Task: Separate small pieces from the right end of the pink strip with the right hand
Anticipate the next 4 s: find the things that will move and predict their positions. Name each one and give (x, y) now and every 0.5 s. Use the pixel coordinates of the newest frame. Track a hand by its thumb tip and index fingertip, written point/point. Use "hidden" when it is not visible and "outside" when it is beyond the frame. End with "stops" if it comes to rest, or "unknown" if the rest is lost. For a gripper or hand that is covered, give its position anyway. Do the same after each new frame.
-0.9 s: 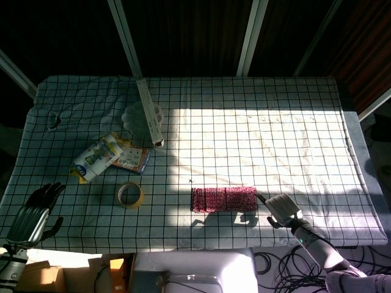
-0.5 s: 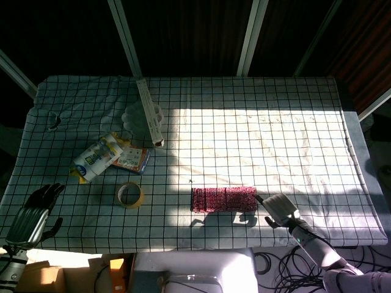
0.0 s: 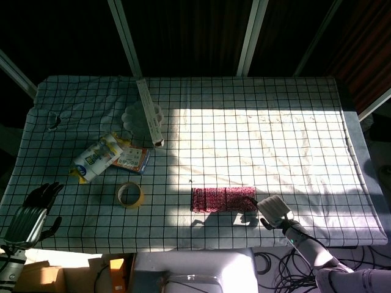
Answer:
pink patterned card: (248, 199) (263, 195) (282, 193) stops
pink patterned card: (247, 199) (249, 198) (250, 197) (250, 197) (252, 199) (257, 206) (265, 214) (271, 220) (271, 220)
right robot hand: (261, 219)/(249, 198) (276, 215)/(265, 195) (292, 212)/(282, 192) (279, 211)/(267, 190) (265, 217)/(253, 198) (269, 222)/(258, 206) (277, 231)/(265, 214) (290, 225)/(278, 202) (298, 203)/(289, 175)

